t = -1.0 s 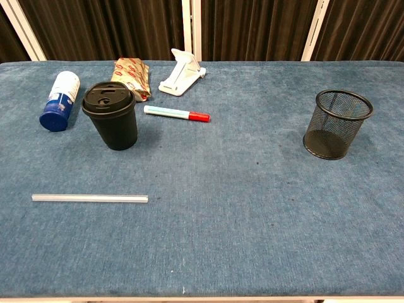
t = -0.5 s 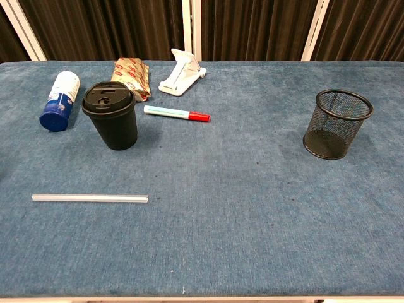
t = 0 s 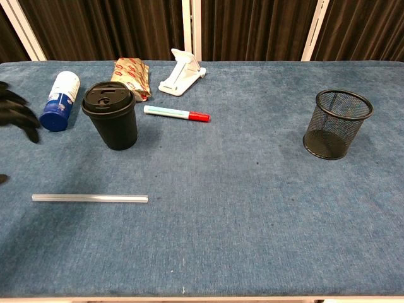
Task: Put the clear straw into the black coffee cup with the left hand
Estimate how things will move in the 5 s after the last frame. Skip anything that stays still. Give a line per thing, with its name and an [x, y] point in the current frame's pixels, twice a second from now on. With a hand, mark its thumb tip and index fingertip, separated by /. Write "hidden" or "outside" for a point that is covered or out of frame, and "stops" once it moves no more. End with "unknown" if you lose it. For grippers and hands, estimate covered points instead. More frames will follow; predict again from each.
clear straw: [90, 198] [90, 198] [90, 198] [89, 197] [64, 182] [8, 85] [33, 8] [89, 15] [96, 31] [99, 46] [98, 67]
white and black robot hand: [5, 178]/[36, 140] [74, 201]/[97, 176] [97, 207]/[114, 187] [95, 203]/[104, 191] [72, 188]/[79, 175] [9, 108]/[13, 96] outside [84, 4]/[89, 2] [94, 21]/[95, 14] [98, 37]/[97, 27] [91, 56]/[101, 42]

